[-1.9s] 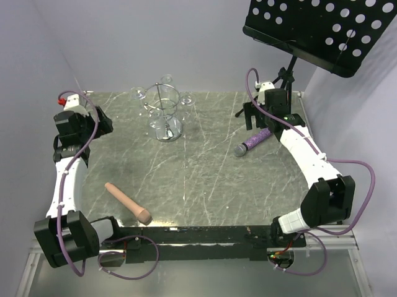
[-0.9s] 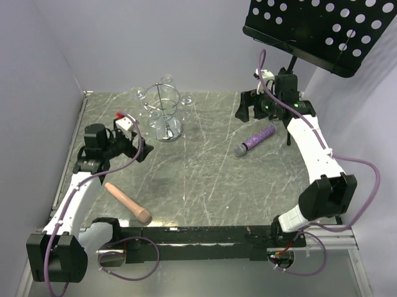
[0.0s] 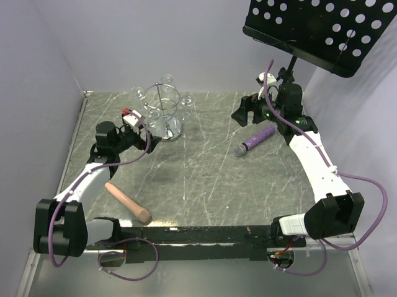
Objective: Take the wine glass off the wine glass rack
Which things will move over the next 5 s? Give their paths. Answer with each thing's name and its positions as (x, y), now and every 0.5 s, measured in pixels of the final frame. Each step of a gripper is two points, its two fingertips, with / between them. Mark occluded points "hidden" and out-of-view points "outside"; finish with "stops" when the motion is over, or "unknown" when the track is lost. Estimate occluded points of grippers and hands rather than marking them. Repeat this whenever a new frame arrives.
clear wine glass: (156, 123) (156, 123) (156, 123) (156, 123) (155, 123) (153, 125) (145, 128) (135, 128) (139, 146) (140, 156) (138, 155)
robot's left gripper: (146, 125)/(161, 138) (150, 120)/(166, 132) (150, 119)/(165, 130) (152, 119)/(165, 128) (152, 118)/(164, 127) (150, 120)/(162, 129) (144, 126)/(158, 134) (138, 132)/(147, 128) (150, 150)/(152, 139) (151, 160)/(149, 145) (149, 158)/(146, 143)
robot's right gripper: (232, 115)/(249, 108) (232, 114)/(248, 107) (232, 114)/(248, 107) (232, 114)/(248, 107) (231, 116)/(248, 110) (231, 117)/(248, 110) (230, 117)/(247, 110) (206, 135)/(218, 118) (176, 151)/(183, 137) (149, 150)/(158, 139) (145, 151)/(153, 142)

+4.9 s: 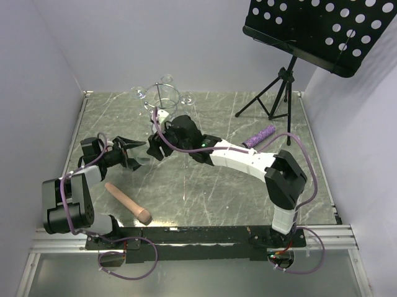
clear wine glass: (138, 155) (138, 155) (138, 155) (138, 155) (147, 155) (166, 154) (217, 156) (240, 132) (237, 129) (237, 131) (237, 133)
robot's left gripper: (149, 158)/(146, 143) (147, 159)/(144, 143) (147, 159)/(143, 143) (147, 159)/(144, 144) (148, 163)/(144, 143) (142, 163)/(141, 143) (125, 152)/(134, 138) (115, 156)/(127, 142) stops
robot's right gripper: (147, 152)/(155, 142) (139, 151)/(146, 143) (142, 148)/(145, 145) (139, 152)/(146, 145) (145, 150)/(147, 149) (169, 151)/(170, 149) (218, 153)/(219, 150) (246, 131)/(248, 130) (244, 131)/(246, 129) stops

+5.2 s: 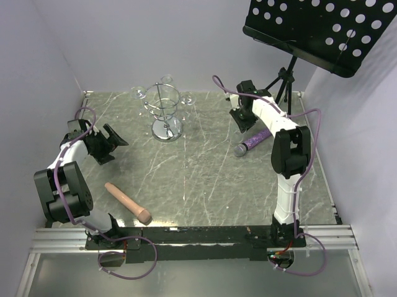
robot's left gripper: (114, 157)/(127, 144) (115, 157)/(128, 144) (116, 142)/(131, 138) (117, 102)/(128, 112) (125, 100)/(131, 108) (133, 99)/(138, 107) (138, 100)/(142, 106) (141, 103)/(144, 108) (144, 101)/(146, 105) stops
robot's right gripper: (242, 132)/(246, 130) (240, 128)/(248, 124) (230, 115)/(247, 106) (223, 108)/(241, 97) (226, 116)/(245, 105) (232, 119)/(250, 107) (233, 121)/(251, 108) (231, 122)/(249, 109) (228, 123)/(245, 109) stops

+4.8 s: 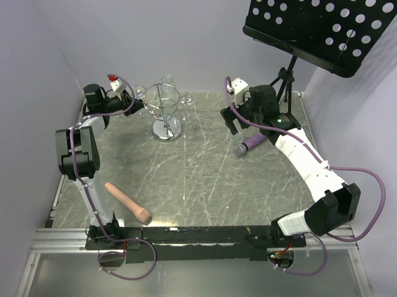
clear wine glass: (141, 106) (142, 106) (142, 105) (141, 104) (132, 101) (127, 99) (118, 98) (119, 114) (128, 131) (136, 143) (140, 147)
robot's left gripper: (146, 103)/(147, 105) (146, 104)/(146, 105) (146, 102)/(147, 104) (144, 101)/(145, 103) (138, 97)/(139, 98) (131, 95)/(132, 96) (119, 92)/(120, 93) (119, 105)/(120, 104) (133, 125)/(133, 123) (145, 139)/(144, 137) (145, 143)/(145, 140)
robot's right gripper: (226, 124)/(243, 110) (226, 124)/(243, 110) (226, 125)/(243, 111) (226, 125)/(243, 111) (226, 125)/(244, 112) (226, 125)/(243, 111) (225, 126)/(242, 112) (221, 120)/(235, 101) (199, 130)/(204, 106) (179, 151)/(174, 128) (164, 163)/(156, 141)

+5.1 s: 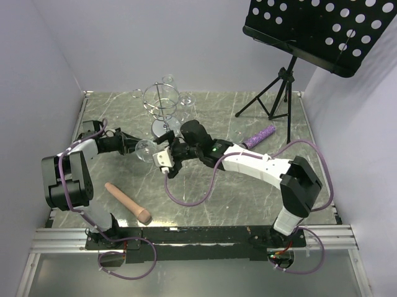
clear wine glass: (141, 148) (141, 148) (141, 148) (143, 148) (172, 144) (207, 142) (236, 145) (262, 148) (269, 147) stops
robot's left gripper: (147, 144)/(147, 141) (150, 146)/(150, 143) (150, 146)/(150, 143) (150, 154)/(149, 135) (138, 156)/(136, 136) (127, 155)/(129, 136) (119, 157)/(124, 140) (115, 154)/(121, 137) stops
robot's right gripper: (160, 164)/(153, 142) (149, 164)/(142, 142) (148, 164)/(141, 145) (149, 160)/(144, 141) (175, 160)/(175, 141) (209, 143)/(217, 127) (237, 144)/(249, 131) (260, 137)/(275, 130) (265, 136)/(281, 132) (266, 134)/(281, 131) (265, 133)/(281, 130)

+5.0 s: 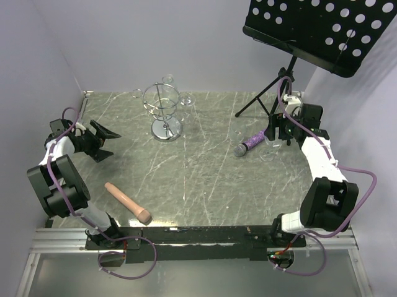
robot's left gripper: (113, 153)/(120, 136) (113, 152)/(119, 136) (106, 136)/(114, 122) (122, 96)/(136, 96) (136, 95)/(153, 103) (125, 89)/(145, 100) (120, 97)/(140, 113) (122, 101)/(140, 119) (124, 102)/(142, 122) (126, 104)/(144, 124) (127, 108)/(144, 128)
robot's right gripper: (265, 133)/(281, 130) (266, 127)/(285, 125) (264, 117)/(284, 112) (220, 109)/(234, 95) (197, 108)/(209, 94) (192, 130)/(198, 119) (190, 118)/(195, 106) (187, 116)/(192, 107) (184, 115)/(188, 106) (181, 113)/(185, 106) (181, 112)/(183, 108)

